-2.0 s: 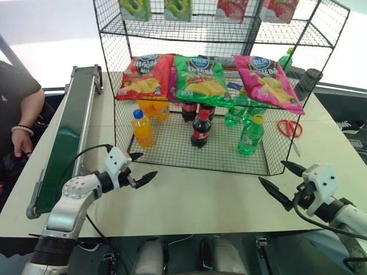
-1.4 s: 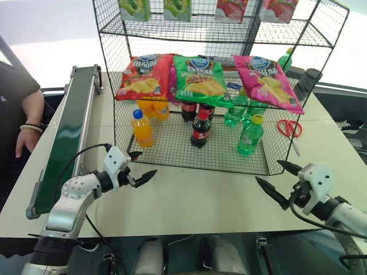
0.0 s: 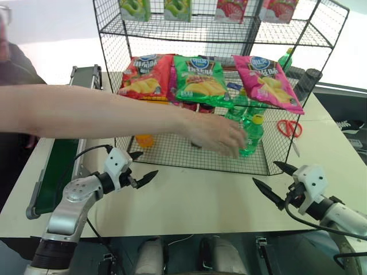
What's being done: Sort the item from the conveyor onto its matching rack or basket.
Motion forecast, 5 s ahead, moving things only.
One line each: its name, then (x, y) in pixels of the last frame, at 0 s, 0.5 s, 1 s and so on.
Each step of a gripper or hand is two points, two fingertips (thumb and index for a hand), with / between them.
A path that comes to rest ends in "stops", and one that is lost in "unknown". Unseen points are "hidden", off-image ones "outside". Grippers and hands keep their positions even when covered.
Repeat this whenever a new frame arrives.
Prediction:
green soda bottle with yellow cap: (250, 137) (248, 136) (210, 142) (60, 67) (62, 56) (75, 64) (72, 71) (69, 77) (66, 86) (63, 96) (59, 106)
left gripper: (144, 152)/(159, 170) (145, 151)/(160, 168) (145, 151)/(160, 168) (133, 146)/(151, 160) (91, 141)/(115, 146) (52, 143)/(81, 143) (52, 145)/(80, 144) (51, 147)/(79, 145) (48, 148)/(77, 145) (45, 149)/(75, 145) (42, 150)/(72, 146)
right gripper: (273, 162)/(252, 177) (271, 158)/(250, 174) (269, 158)/(248, 174) (265, 157)/(245, 173) (251, 155)/(232, 173) (228, 152)/(212, 172) (214, 155)/(198, 177) (205, 157)/(189, 180) (204, 157)/(188, 179) (202, 156)/(187, 178) (201, 154)/(185, 177)
hand on the left: (28, 148)/(36, 143) outside (28, 147)/(37, 142) (19, 150)/(32, 150) (14, 148)/(29, 152) (16, 148)/(28, 151) (16, 150)/(26, 154) (18, 152)/(27, 155) (24, 151)/(32, 154) (28, 150)/(36, 152) (30, 149)/(37, 152)
hand on the right: (236, 128)/(247, 134) (255, 119)/(264, 113) (209, 118)/(225, 115) (36, 35)/(52, 28) (51, 41)/(61, 36) (67, 45)/(77, 40) outside (3, 165)/(8, 175) (7, 164)/(13, 174) (10, 163)/(18, 173) (8, 167)/(17, 176)

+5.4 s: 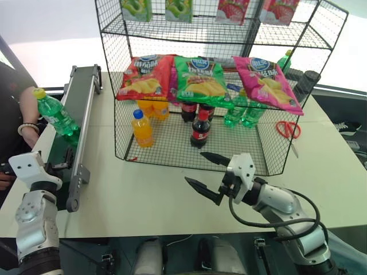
green soda bottle with yellow cap: (56, 115) (50, 127) (43, 143) (55, 133) (130, 138) (194, 151) (203, 153) (222, 145) (250, 138) (248, 135) (246, 134)
left gripper: (40, 151)/(70, 147) (38, 151)/(68, 147) (40, 150)/(67, 145) (55, 138)/(80, 134) (128, 140)/(148, 148) (192, 151)/(205, 168) (196, 151)/(207, 171) (187, 146)/(198, 169) (179, 144)/(192, 166) stops
right gripper: (200, 153)/(184, 176) (197, 154)/(183, 179) (197, 156)/(182, 181) (199, 155)/(184, 179) (199, 146)/(184, 171) (201, 139)/(186, 164) (207, 141)/(190, 160) (227, 135)/(210, 147) (259, 131)/(240, 135) (261, 128)/(238, 130) (263, 134)/(239, 138)

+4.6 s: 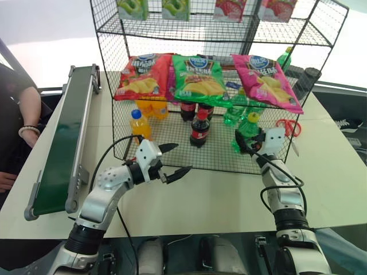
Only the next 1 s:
left gripper: (179, 144)/(193, 166) (179, 144)/(193, 166) (147, 144)/(163, 162)
right gripper: (260, 128)/(236, 129) (264, 135)/(240, 140) (273, 151)/(249, 166)

